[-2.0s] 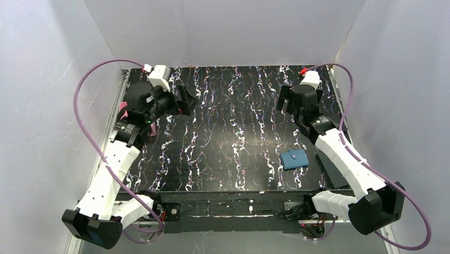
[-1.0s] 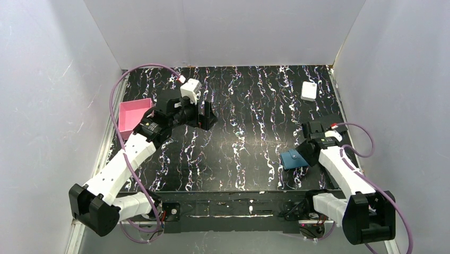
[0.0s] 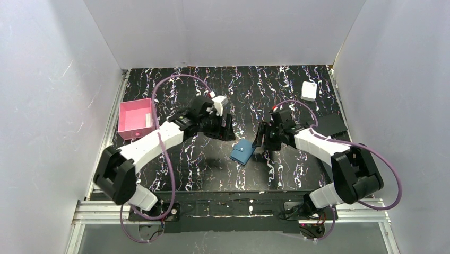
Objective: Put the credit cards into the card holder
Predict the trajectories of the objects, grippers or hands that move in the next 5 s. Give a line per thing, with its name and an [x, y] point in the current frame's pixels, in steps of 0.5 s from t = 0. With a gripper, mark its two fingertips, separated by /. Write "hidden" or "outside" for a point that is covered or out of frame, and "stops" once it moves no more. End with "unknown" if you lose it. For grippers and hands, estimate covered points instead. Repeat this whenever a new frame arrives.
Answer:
blue card holder: [243, 152] [243, 152] [243, 152] [241, 150] [239, 146] [238, 145] [237, 145] [237, 145] [241, 140] [248, 137] [243, 137]
robot's left gripper: [223, 134]/[234, 138] [228, 152]/[234, 152] [232, 153]/[233, 153] [233, 154]/[234, 154] [230, 148]/[238, 149] [233, 142]/[237, 143] [230, 144]/[238, 146] [231, 144]/[236, 146] [234, 142]/[234, 142] [225, 139]/[229, 140] [231, 131]/[237, 133]
robot's right gripper: [252, 145]/[264, 148] [248, 148]/[256, 152] [247, 149]/[254, 153] [243, 146]/[246, 148] [242, 143]/[244, 144] [239, 142]/[241, 143] [241, 140]/[243, 141] [239, 143]/[241, 144] [242, 140]/[244, 141] [250, 135]/[252, 135] [245, 135]/[245, 135]

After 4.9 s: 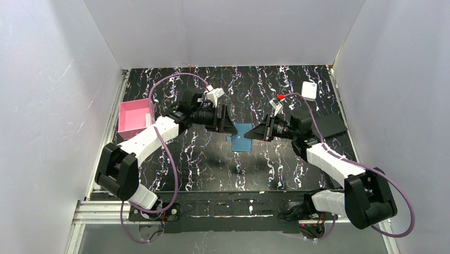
blue card holder: [242, 138] [247, 134] [248, 133] [247, 137] [243, 146] [234, 154] [226, 156] [225, 157] [220, 161] stops
robot's left gripper: [229, 130]/[237, 132] [232, 132]/[237, 135] [236, 139]/[237, 139] [236, 141]/[236, 141] [235, 153]/[235, 153] [226, 151]/[226, 151] [218, 159]/[219, 159] [221, 156]/[222, 156] [207, 171]/[207, 171] [201, 178]/[201, 178] [203, 178]/[203, 178]
robot's right gripper: [245, 134]/[246, 134] [251, 131]/[251, 131] [251, 130]/[252, 130] [250, 134]/[255, 137] [245, 145]/[254, 148] [240, 146]/[247, 147] [233, 152]/[241, 152] [234, 158]/[240, 157] [230, 159]/[238, 158] [229, 159]/[237, 159] [232, 156]/[238, 156]

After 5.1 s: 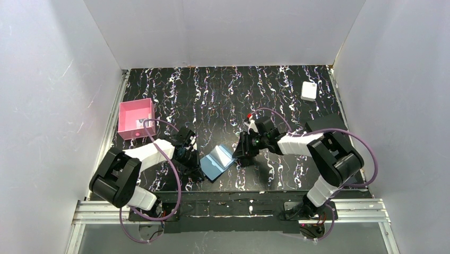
blue card holder: [217, 163] [214, 162] [217, 161] [218, 161] [219, 161] [219, 161] [219, 161] [226, 167] stops
robot's left gripper: [203, 179]/[203, 179] [205, 180]/[205, 180] [207, 180]/[207, 180] [209, 180]/[209, 180] [209, 181]/[209, 181] [209, 181]/[209, 181] [209, 180]/[210, 180] [206, 177]/[207, 177] [196, 170]/[205, 170] [210, 168]/[215, 167] [213, 169]/[217, 168]
robot's right gripper: [232, 156]/[237, 157] [225, 158]/[227, 158] [228, 152]/[235, 152] [225, 150]/[233, 150] [225, 148]/[233, 147] [223, 150]/[230, 148] [218, 160]/[223, 159] [224, 156]/[232, 154] [236, 158]/[242, 156] [229, 162]/[230, 162] [234, 166]/[234, 166]

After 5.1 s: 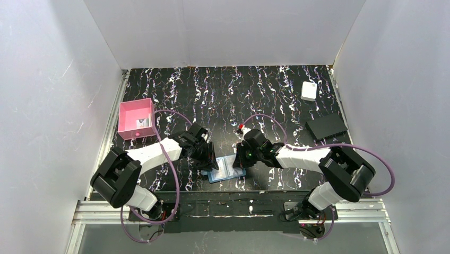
robot's left gripper: [213, 170]/[218, 169] [212, 171]/[218, 170] [217, 170]/[221, 169] [220, 167]/[225, 167] [221, 166]/[228, 165] [217, 165]/[227, 164] [220, 166]/[223, 165] [222, 165]/[226, 165] [231, 160]/[236, 159] [238, 164]/[246, 163] [228, 161]/[239, 161]
robot's right gripper: [234, 166]/[234, 166] [233, 165]/[233, 165] [232, 165]/[232, 165] [232, 166]/[233, 166] [232, 165]/[237, 164] [233, 165]/[233, 165] [232, 165]/[232, 165] [231, 165]/[231, 165] [235, 160]/[239, 160] [252, 151]/[260, 151] [245, 158]/[254, 158]

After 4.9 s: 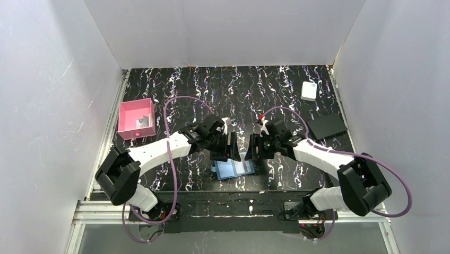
silver credit card: [143, 122] [143, 122] [143, 122] [143, 122] [143, 122] [143, 122] [143, 122] [143, 122] [143, 118] [152, 108] [218, 145]
robot's left gripper: [228, 160]/[240, 160] [210, 148]/[227, 146] [148, 119]/[164, 108] [136, 114]/[142, 111] [137, 117]/[142, 115] [140, 120]/[144, 118] [144, 120]/[146, 119] [146, 120]/[146, 120] [142, 117]/[142, 117] [146, 90]/[146, 90] [215, 139]/[215, 139]
robot's right gripper: [245, 158]/[256, 158] [246, 161]/[256, 160] [244, 156]/[254, 155] [245, 159]/[254, 157] [245, 159]/[254, 157] [245, 160]/[254, 158] [245, 160]/[254, 158] [245, 159]/[254, 157] [244, 157]/[253, 156] [244, 156]/[254, 154] [238, 149]/[246, 150]

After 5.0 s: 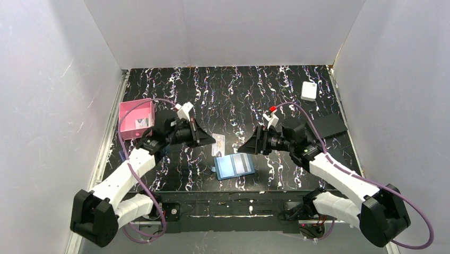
silver credit card: [218, 145] [225, 137] [229, 136] [230, 141] [225, 160] [229, 164] [229, 169] stops
robot's left gripper: [215, 140]/[215, 140] [221, 132]/[221, 132] [226, 134]/[227, 133] [230, 137]/[230, 137] [225, 158]/[225, 158] [228, 163]/[228, 163] [228, 167]/[228, 167] stops
robot's right gripper: [238, 149]/[246, 150] [232, 137]/[233, 138] [233, 134]/[233, 134] [234, 135]/[235, 135] [246, 156]/[248, 156] [246, 160]/[246, 160] stops

